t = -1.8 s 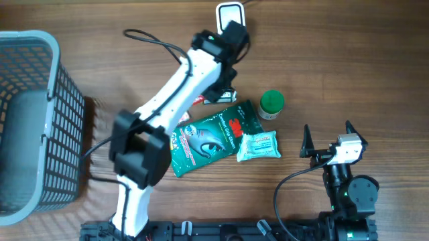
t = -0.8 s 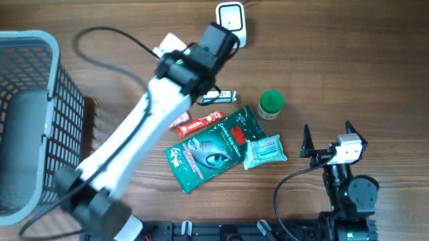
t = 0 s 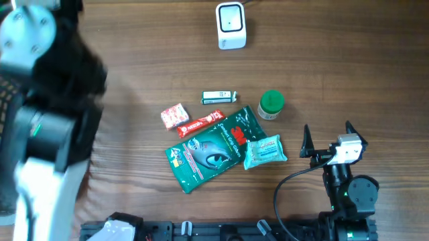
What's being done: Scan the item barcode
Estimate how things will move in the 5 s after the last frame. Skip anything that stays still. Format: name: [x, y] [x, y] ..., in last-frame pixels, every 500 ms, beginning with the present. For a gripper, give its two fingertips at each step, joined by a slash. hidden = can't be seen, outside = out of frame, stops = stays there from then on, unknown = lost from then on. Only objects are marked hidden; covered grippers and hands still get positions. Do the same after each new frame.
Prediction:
robot's left gripper: outside [16, 79]/[92, 88] [58, 164]/[131, 174] [29, 181]/[111, 179] [84, 129]/[134, 139] [83, 126]/[126, 124] [93, 136]/[132, 133] [96, 140]/[133, 136] stops
robot's right gripper: [307, 125]/[345, 121] [307, 125]/[345, 121] [307, 125]/[345, 121] [307, 125]/[345, 121] [307, 125]/[345, 121] [308, 124]/[346, 120] [301, 104]/[340, 91] [282, 56]/[308, 63] [260, 83]/[290, 94] [258, 101]/[287, 109] [261, 106]/[281, 111]

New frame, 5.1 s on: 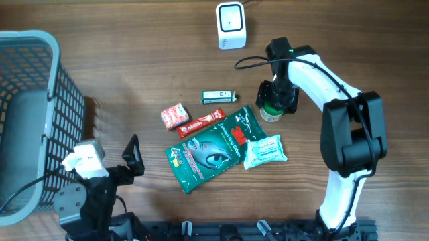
green-lidded jar: [272, 108] [258, 108] [243, 60] hidden hidden [420, 82] [422, 110] stops
teal wipes packet: [265, 151] [265, 151] [265, 151] [265, 151] [265, 151] [265, 151] [265, 151] [265, 152] [269, 155] [270, 156] [228, 137]
robot's right gripper: [262, 107]/[282, 112] [242, 106]/[261, 118] [231, 50]/[247, 57] [223, 9]/[243, 9] [300, 13]/[323, 18] [424, 85]/outside outside [247, 84]/[283, 86] [253, 152]/[279, 150] [267, 160]/[278, 158] [215, 129]/[216, 129]

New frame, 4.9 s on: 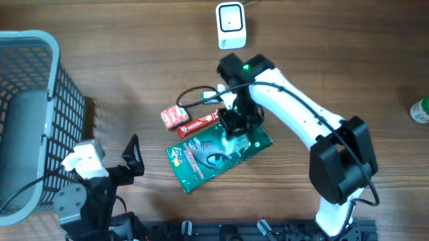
teal wipes packet: [233, 142] [205, 115] [203, 88] [219, 59] [235, 25] [280, 22] [369, 65] [406, 82] stops
robot's right gripper: [231, 139]/[232, 138] [199, 108]/[199, 107] [195, 98]/[195, 98] [237, 38]/[239, 37] [240, 4]/[241, 3] [246, 28]/[248, 27] [409, 68]/[410, 69] [376, 21]/[399, 42] [227, 60]/[250, 82] [214, 70]/[228, 91] [217, 92]/[227, 107]

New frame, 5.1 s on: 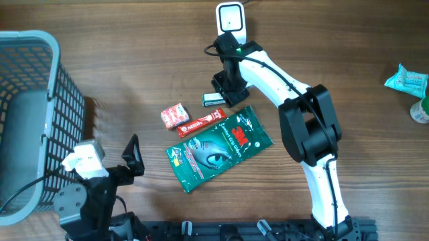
teal wipes packet: [408, 82] [408, 82] [408, 82] [408, 82] [408, 82] [408, 82] [408, 82] [411, 83] [420, 87] [424, 89] [424, 89]
green and white gum pack: [220, 98] [227, 108] [233, 116] [218, 62] [220, 17] [254, 16] [307, 24] [350, 39] [378, 63] [389, 72] [389, 72]
robot's right gripper: [220, 93]/[228, 105] [233, 103]/[235, 107] [239, 118]/[241, 122] [223, 66]/[226, 70] outside [233, 4]/[235, 6] [252, 9]/[253, 10] [387, 46]/[391, 48] [366, 10]/[393, 29] [187, 103]/[208, 92] [174, 121]/[183, 111]

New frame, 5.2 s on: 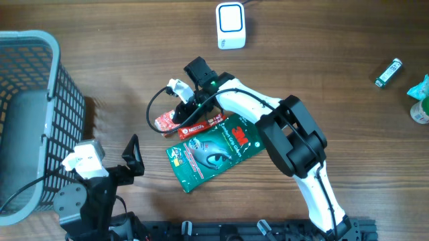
small red and white packet: [169, 121] [220, 105] [253, 97] [258, 101] [264, 105] [270, 109] [269, 109] [268, 110] [266, 110] [255, 78] [241, 38]
robot's right gripper: [175, 121]/[175, 121] [233, 92]/[234, 93] [258, 86]/[279, 97] [263, 93]/[277, 100] [275, 101]/[276, 102] [276, 105]/[292, 112] [291, 97]/[316, 117] [277, 110]/[288, 121] [279, 115]/[280, 116] [264, 128]/[264, 129] [270, 13]/[270, 13]

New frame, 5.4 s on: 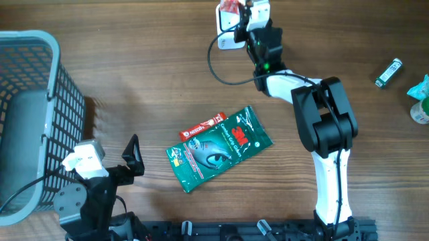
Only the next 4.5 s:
small red and white packet: [230, 5] [227, 14] [363, 74] [394, 107] stops
red Nescafe stick: [202, 127] [202, 127] [202, 127] [202, 127] [202, 127] [202, 127] [202, 127] [193, 114] [179, 91] [168, 73]
green 3M gloves package: [219, 149] [219, 149] [219, 149] [219, 149] [219, 149] [219, 149] [222, 153] [220, 147] [215, 133] [211, 123]
robot's right gripper: [240, 3]/[241, 3] [237, 13]/[237, 13] [378, 68]/[378, 68] [359, 56]/[388, 69] [242, 65]/[257, 84] [206, 136]/[229, 160] [212, 147]/[213, 150] [208, 128]/[231, 153] [212, 130]/[222, 150] [241, 110]/[241, 110]

